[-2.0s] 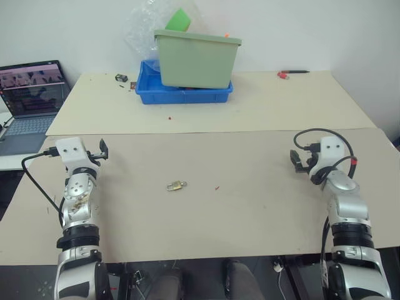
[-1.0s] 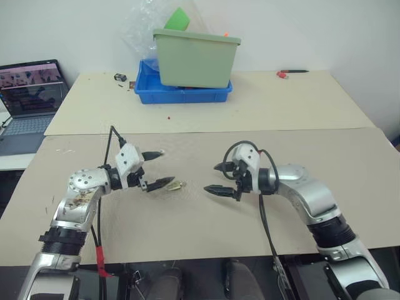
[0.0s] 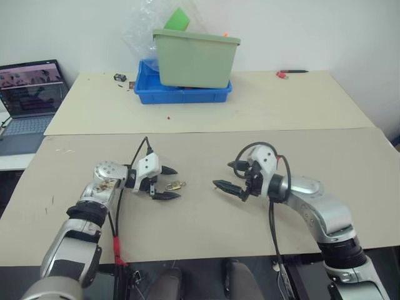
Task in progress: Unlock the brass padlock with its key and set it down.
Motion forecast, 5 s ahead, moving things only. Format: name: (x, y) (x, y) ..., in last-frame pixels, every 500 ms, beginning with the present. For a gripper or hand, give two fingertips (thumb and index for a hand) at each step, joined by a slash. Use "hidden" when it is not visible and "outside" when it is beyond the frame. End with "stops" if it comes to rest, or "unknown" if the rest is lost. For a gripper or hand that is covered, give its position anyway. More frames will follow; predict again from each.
brass padlock: (174, 186) (176, 186) (177, 186) (205, 161) (201, 159) (206, 157) (207, 157) (207, 158) (206, 159) (204, 163) (202, 164)
small silver key: (184, 184) (185, 184) (187, 185) (214, 159) (212, 157) (217, 156) (218, 156) (218, 157) (217, 158) (215, 162) (214, 163)
left gripper: (181, 196)/(178, 173) (180, 193)/(177, 176) (183, 189)/(181, 180) (209, 163)/(208, 156) (207, 161)/(208, 154) (212, 160)/(212, 150) (213, 161)/(213, 151) (213, 162)/(213, 151) (211, 163)/(212, 152) (209, 166)/(210, 156) (208, 167)/(209, 157)
right gripper: (212, 182)/(227, 164) (211, 178)/(226, 162) (211, 177)/(226, 161) (213, 175)/(228, 161) (224, 161)/(237, 154) (215, 162)/(226, 156) (216, 157)/(220, 155) (218, 155)/(220, 154) (217, 155)/(219, 157) (215, 159)/(216, 161) (213, 160)/(215, 163)
human hand: outside outside outside outside outside (1, 129)/(8, 126) (3, 133)/(17, 128) (3, 132)/(18, 128) (2, 129)/(15, 127) (5, 137)/(24, 140) (5, 137)/(24, 139)

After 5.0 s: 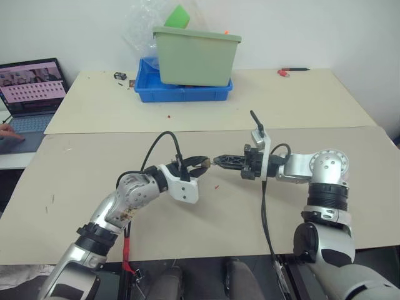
brass padlock: (202, 164) (209, 159) (207, 160) (199, 166) (202, 165) (201, 164) (200, 164) (198, 164) (193, 165) (191, 166) (204, 157)
left gripper: (208, 167)/(209, 157) (214, 163)/(214, 152) (212, 164)/(212, 153) (204, 169)/(205, 160) (206, 168)/(208, 159) (206, 169)/(208, 157) (206, 169)/(208, 157) (204, 170)/(206, 158) (200, 170)/(200, 158) (197, 171)/(197, 159) (211, 192)/(212, 161)
right gripper: (213, 160)/(215, 163) (221, 161)/(226, 165) (230, 169)/(236, 172) (223, 169)/(227, 170) (208, 165)/(211, 167) (201, 164)/(203, 166) (199, 163)/(201, 165) (197, 163)/(199, 165) (193, 164)/(194, 166) (190, 164)/(192, 166) (202, 156)/(204, 159)
human hand: (5, 137)/(24, 139) (3, 135)/(15, 131) (3, 138)/(19, 130) (4, 137)/(20, 134) (3, 138)/(20, 135) (2, 138)/(16, 137) outside outside outside outside outside

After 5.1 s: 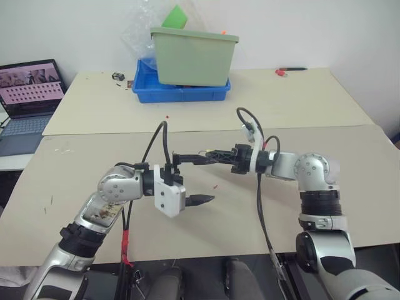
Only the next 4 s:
brass padlock: (208, 154) (207, 158) (205, 162) (204, 163) (204, 163) (204, 158) (207, 164) (216, 182) (224, 196)
left gripper: (215, 197)/(216, 161) (207, 182)/(205, 161) (199, 168)/(198, 166) (201, 167)/(200, 165) (199, 166)/(198, 164) (199, 168)/(198, 166) (196, 174)/(195, 172) (194, 186)/(193, 184) (193, 196)/(192, 194)
right gripper: (206, 154)/(208, 157) (205, 158)/(207, 160) (204, 163)/(206, 164) (202, 165)/(205, 165) (202, 163)/(205, 162) (202, 158)/(205, 157) (205, 163)/(209, 163) (213, 179)/(216, 181) (216, 189)/(223, 197)

